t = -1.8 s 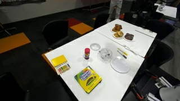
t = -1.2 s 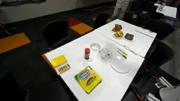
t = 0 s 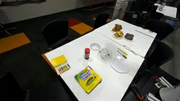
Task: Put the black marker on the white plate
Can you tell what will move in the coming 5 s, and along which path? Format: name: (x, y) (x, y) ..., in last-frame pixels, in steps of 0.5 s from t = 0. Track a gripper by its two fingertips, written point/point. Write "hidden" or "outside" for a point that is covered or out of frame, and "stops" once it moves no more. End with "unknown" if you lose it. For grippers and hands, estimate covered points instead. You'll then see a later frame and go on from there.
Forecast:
robot gripper: (134, 23)/(144, 22) (134, 23)/(144, 22) (135, 24)/(144, 23) (139, 28)/(146, 27) (138, 31)/(144, 28) (138, 32)/(143, 29) (133, 37)/(139, 33) (131, 42)/(138, 38) (130, 45)/(136, 42) (128, 47)/(135, 44) (127, 48)/(133, 45)

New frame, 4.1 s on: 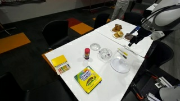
robot gripper: (129, 46)/(136, 43) (128, 47)/(134, 44) (127, 48)/(133, 45) (126, 49)/(132, 46) (123, 50)/(129, 48) (120, 52)/(126, 50) (116, 52)/(122, 51) (118, 53)/(123, 52) (119, 54)/(123, 53) (120, 54)/(122, 53) (119, 52)/(121, 52)

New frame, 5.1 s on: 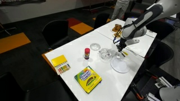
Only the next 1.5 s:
black marker: (121, 52) (122, 57) (123, 62) (123, 66)
robot gripper: (119, 52)/(120, 51) (119, 56)/(121, 56) (120, 61)/(121, 60) (120, 64)/(121, 63)

